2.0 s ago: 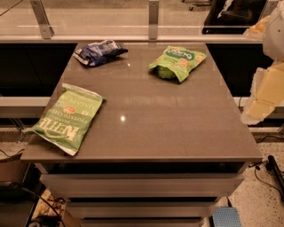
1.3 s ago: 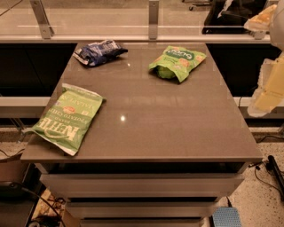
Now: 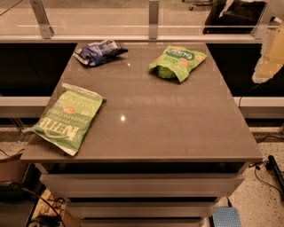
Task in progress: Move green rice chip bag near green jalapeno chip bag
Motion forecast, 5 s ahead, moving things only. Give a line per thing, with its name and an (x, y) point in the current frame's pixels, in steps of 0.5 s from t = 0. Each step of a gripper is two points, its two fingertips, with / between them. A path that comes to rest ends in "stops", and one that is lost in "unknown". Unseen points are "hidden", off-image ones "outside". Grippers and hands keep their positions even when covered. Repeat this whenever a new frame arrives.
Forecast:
robot gripper: (258, 81)/(241, 0) (243, 79)/(228, 0) (237, 74)/(221, 0) (236, 67)/(219, 0) (238, 61)/(219, 0) (236, 57)/(215, 0) (228, 53)/(205, 0) (220, 55)/(195, 1) (214, 58)/(187, 6) (208, 61)/(179, 12) (202, 65)/(171, 19)

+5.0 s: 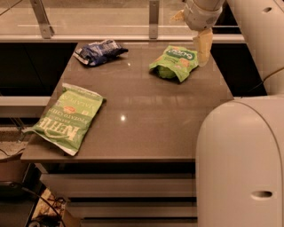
green rice chip bag: (177, 63) (177, 63) (177, 63) (177, 63) (177, 63) (177, 63) (177, 63) (177, 62) (176, 62) (175, 61) (173, 56)
robot gripper: (202, 65)/(171, 19) (198, 68)/(166, 25) (194, 72)/(161, 33) (189, 76)/(155, 41) (184, 81)/(150, 47) (180, 82)/(151, 57) (180, 81)/(154, 60) (179, 80)/(155, 60) (177, 79)/(155, 60) (176, 77)/(155, 58) (172, 70)/(155, 52)

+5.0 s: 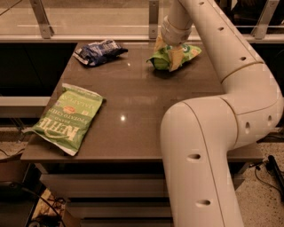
green rice chip bag: (173, 56) (173, 46) (172, 42) (171, 40) (168, 41) (167, 46) (164, 52) (160, 59) (154, 65) (148, 72) (142, 79)
robot gripper: (172, 70)/(155, 52) (172, 61)/(155, 42) (170, 57)/(154, 38) (168, 56)/(151, 36) (165, 59)/(148, 38) (164, 64)/(146, 42) (162, 72)/(143, 48) (158, 81)/(140, 57) (154, 90)/(136, 66) (150, 99)/(131, 74) (146, 108)/(126, 82)

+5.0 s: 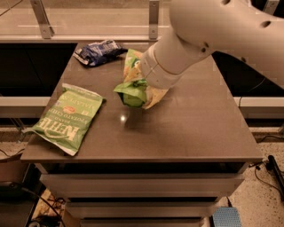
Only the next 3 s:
green rice chip bag: (142, 79) (135, 87) (128, 96) (123, 102) (123, 102) (122, 103) (120, 106)
robot gripper: (146, 108)/(126, 82) (138, 117)/(119, 91) (131, 127)/(112, 100) (126, 133)/(108, 106) (125, 133)/(107, 106) (127, 137)/(105, 100) (135, 145)/(99, 84)

